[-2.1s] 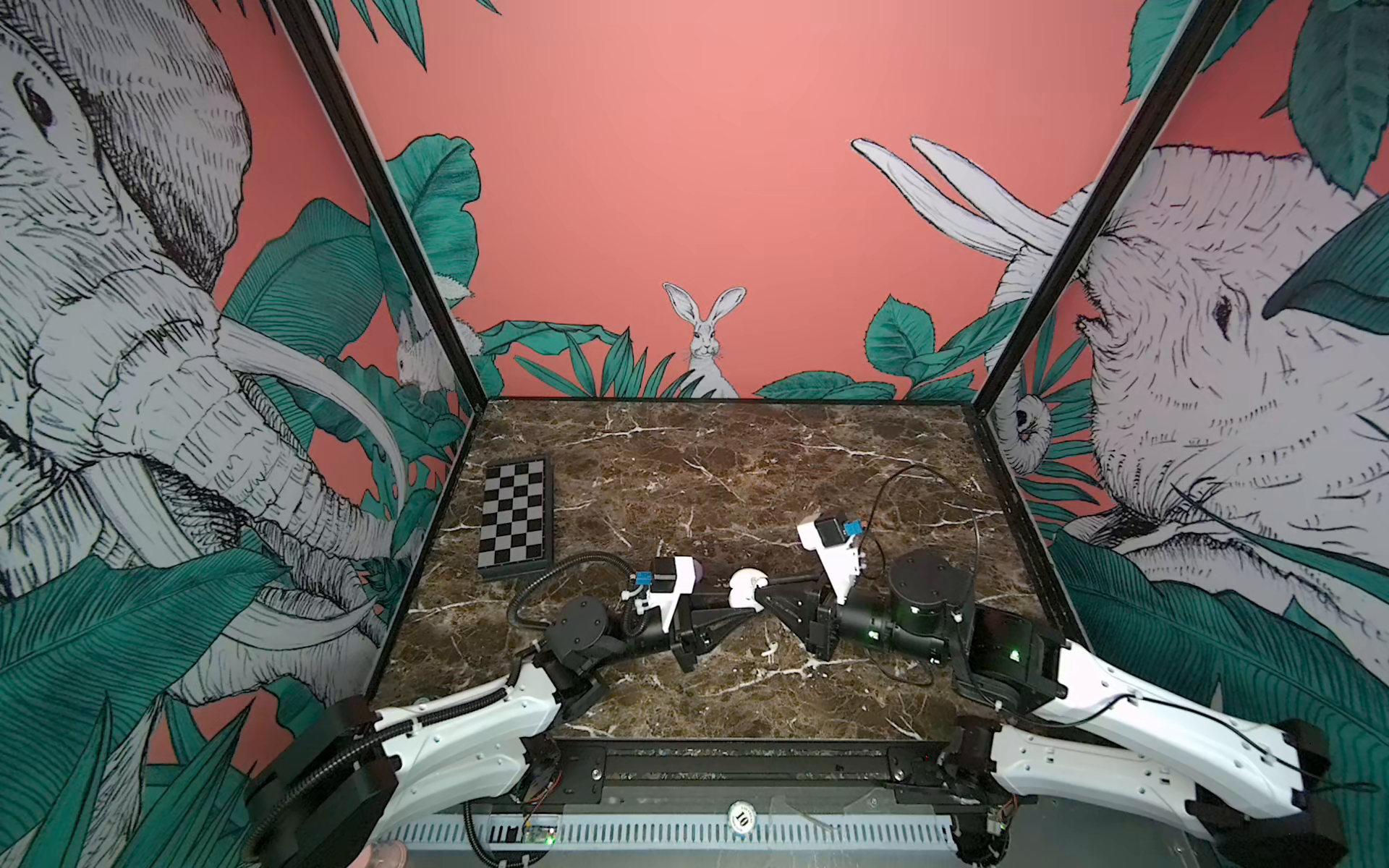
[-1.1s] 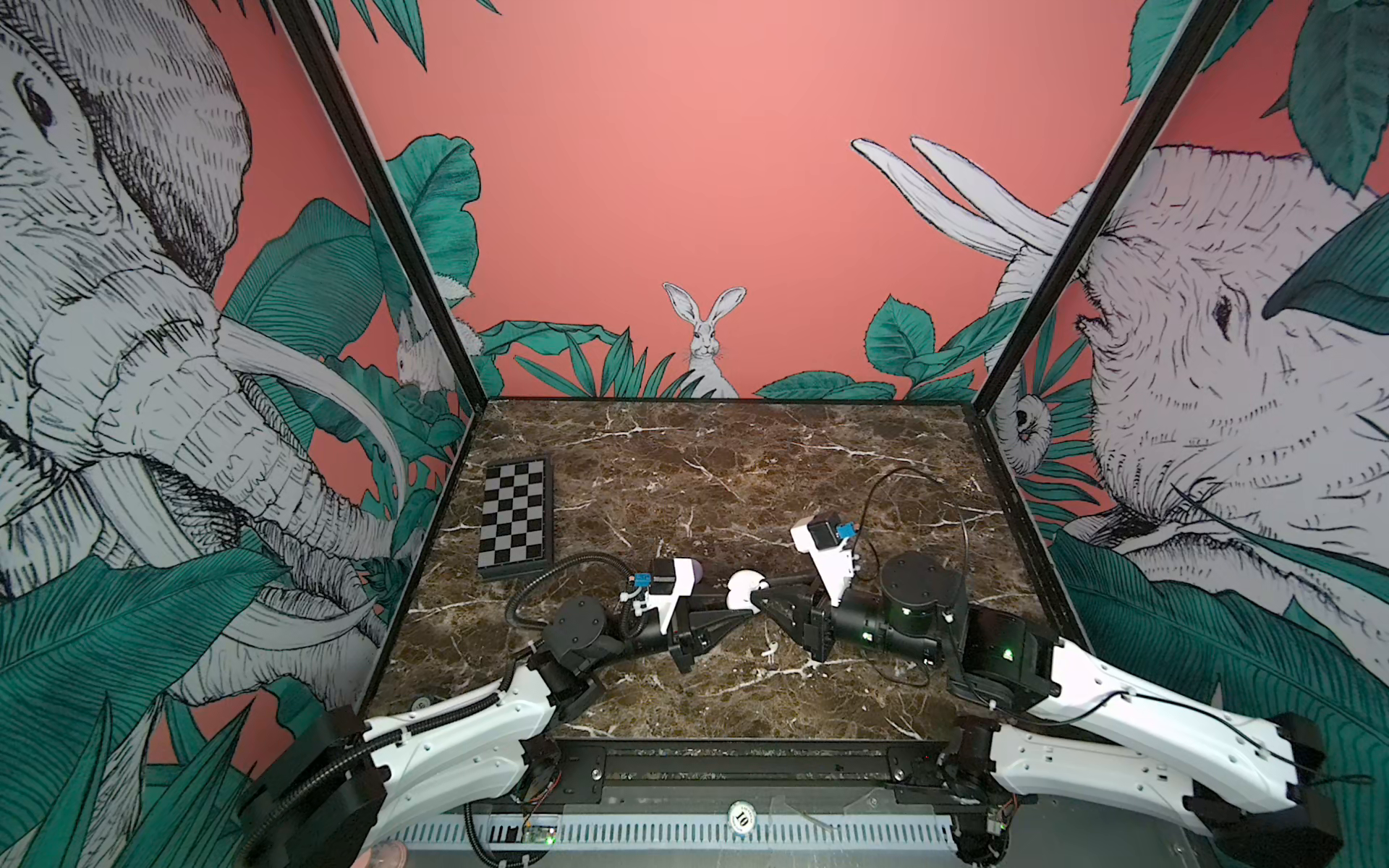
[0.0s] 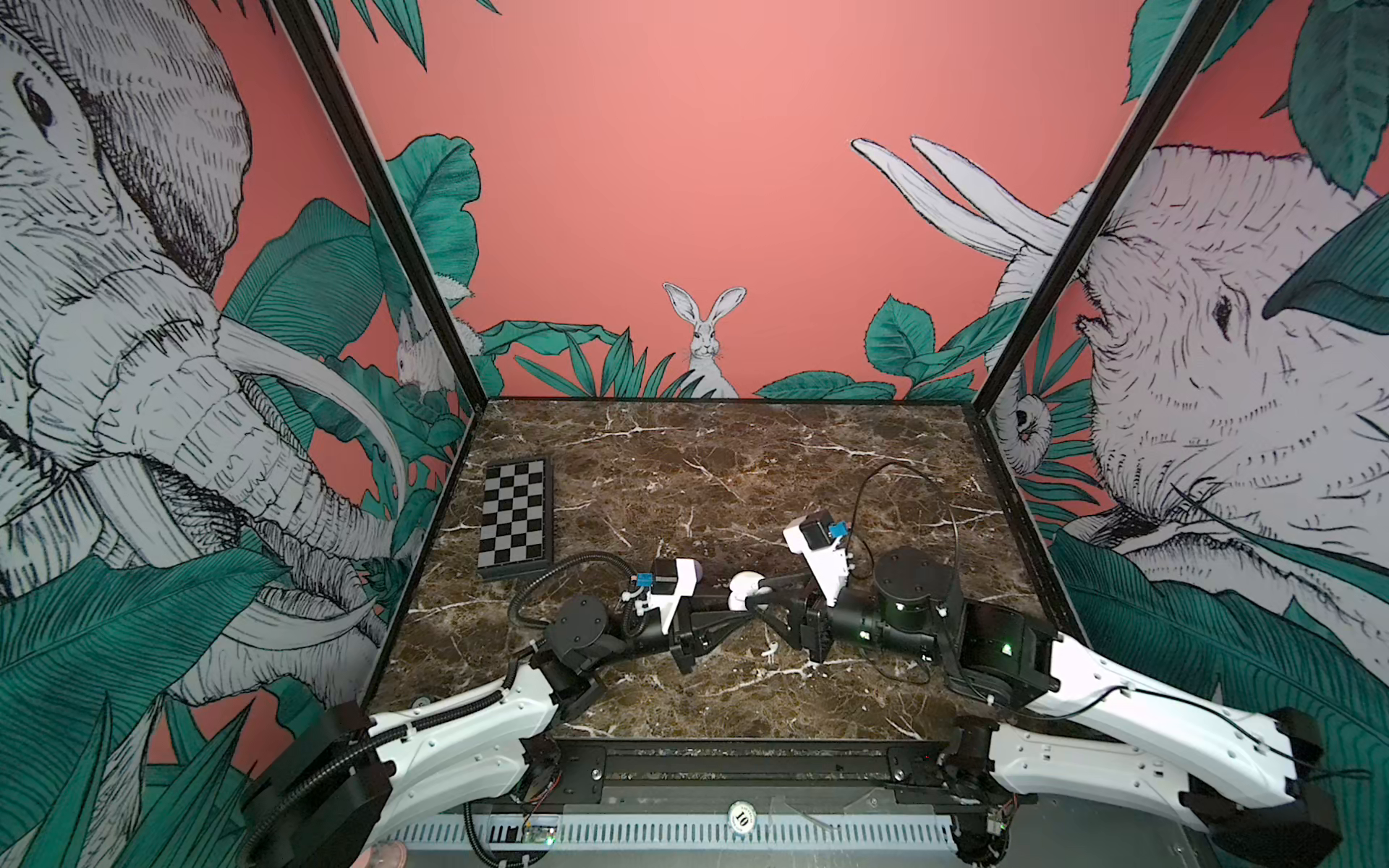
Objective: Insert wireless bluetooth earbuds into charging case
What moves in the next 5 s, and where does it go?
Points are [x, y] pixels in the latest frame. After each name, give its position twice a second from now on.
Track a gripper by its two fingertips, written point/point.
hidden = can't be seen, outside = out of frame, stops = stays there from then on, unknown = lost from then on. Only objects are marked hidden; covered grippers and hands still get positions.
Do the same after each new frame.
white charging case: [747, 590] [747, 590] [748, 592] [749, 596] [749, 601] [749, 601] [749, 601] [743, 599] [737, 597] [725, 613] [712, 634]
white earbud: [749, 595] [749, 595] [750, 596] [753, 600] [755, 605] [755, 605] [753, 605] [748, 603] [743, 601] [733, 617] [721, 636]
robot's left gripper: [749, 599]/[753, 613] [751, 600]/[754, 614] [751, 601]/[754, 615] [752, 607]/[754, 622] [750, 608]/[752, 623] [750, 608]/[752, 624] [750, 608]/[752, 624] [750, 609]/[752, 625] [740, 606]/[743, 622] [725, 610]/[729, 627] [710, 633]/[713, 650]
robot's right gripper: [745, 604]/[757, 589] [742, 604]/[756, 587] [746, 604]/[761, 586] [758, 595]/[775, 575] [779, 613]/[792, 592] [761, 619]/[772, 602] [758, 617]/[767, 604] [762, 613]/[775, 593] [799, 587]/[847, 557] [807, 594]/[861, 591] [790, 635]/[834, 641]

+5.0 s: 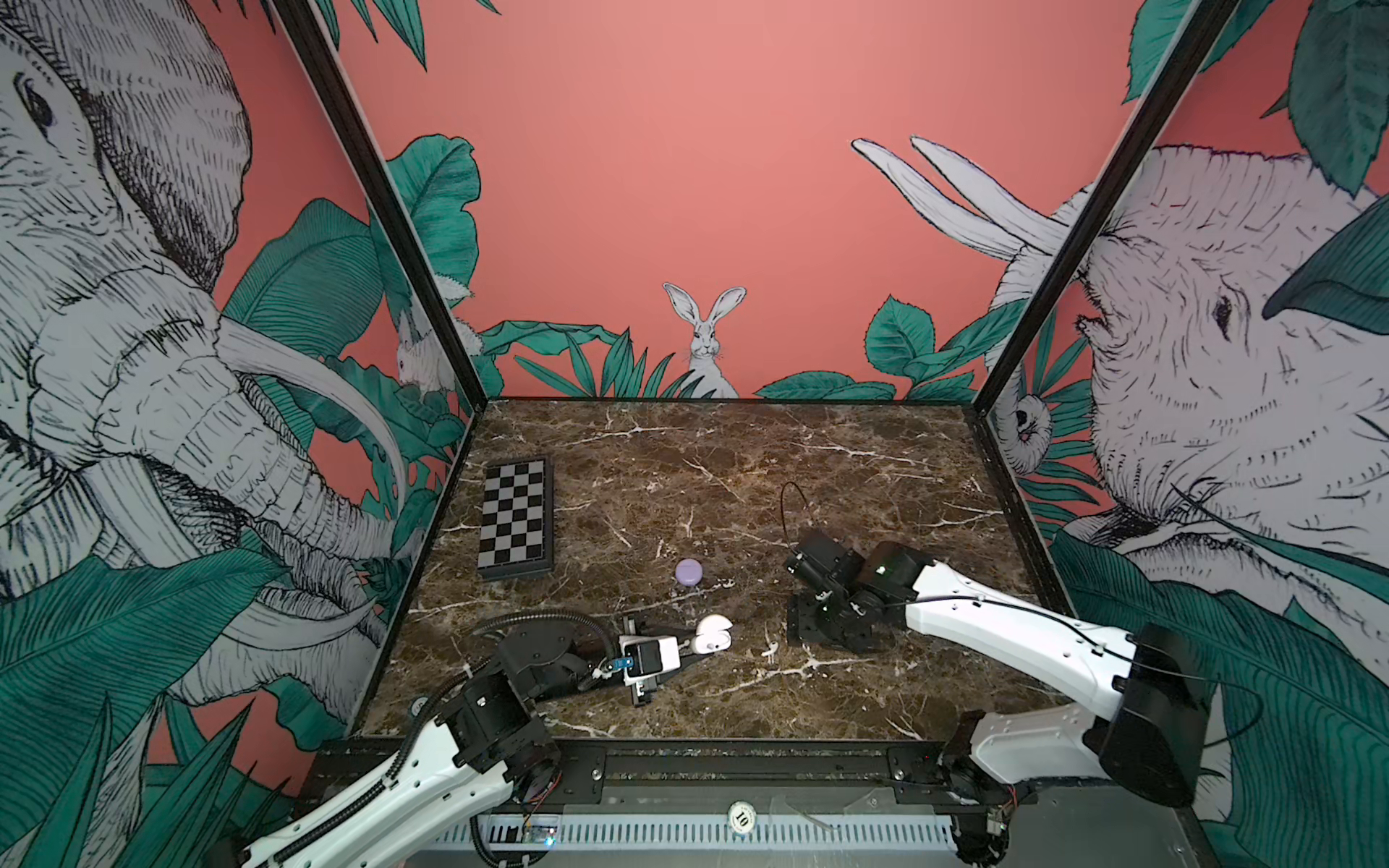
robot's right gripper: [790, 635]/[834, 641] [772, 636]/[803, 651] [757, 634]/[785, 651] [755, 636]/[780, 652] [762, 640]/[781, 651] [765, 643]/[779, 649] stops

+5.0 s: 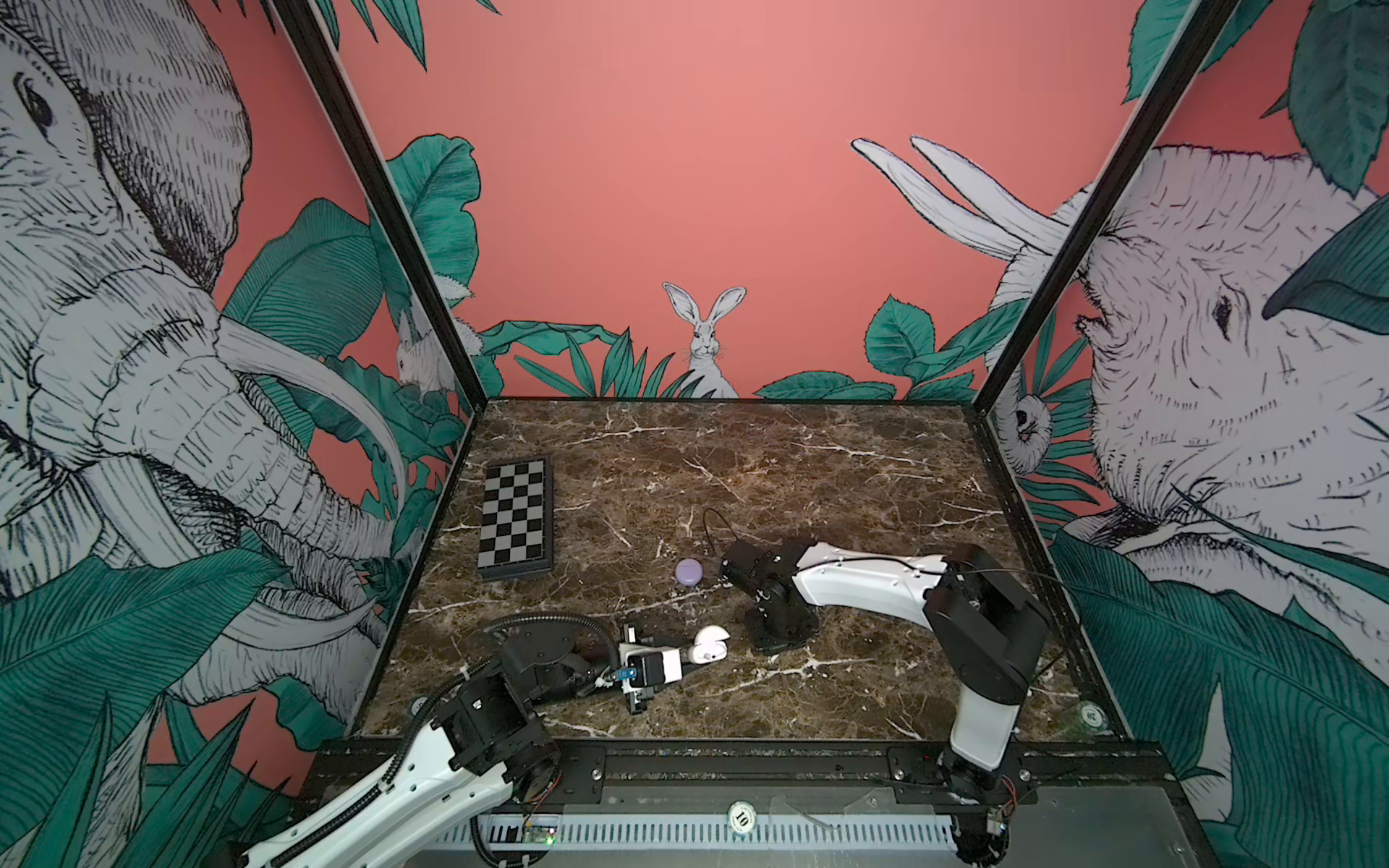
white charging case: [708, 644] [708, 644] [712, 637] [720, 615] [731, 595] [737, 590] [740, 588] [741, 587] [742, 586] [740, 588] hidden
white earbud: [716, 647] [717, 647] [720, 639] [727, 617] [737, 598] [743, 592] [747, 590] hidden hidden hidden hidden
robot's left gripper: [707, 644]/[709, 661] [707, 644]/[709, 661] [709, 641]/[711, 658] [717, 611]/[721, 626] [728, 600]/[734, 614] [734, 594]/[741, 607] [739, 596]/[746, 609] [743, 595]/[749, 606] [743, 592]/[750, 602] [741, 594]/[748, 606] [744, 604]/[750, 618]
robot's right gripper: [772, 650]/[783, 647] [776, 649]/[783, 648] [781, 626]/[788, 625] [793, 608]/[801, 607] [800, 588]/[809, 587] [797, 569]/[806, 567] [787, 570]/[797, 566] [768, 577]/[777, 573] [755, 583]/[764, 578] stops

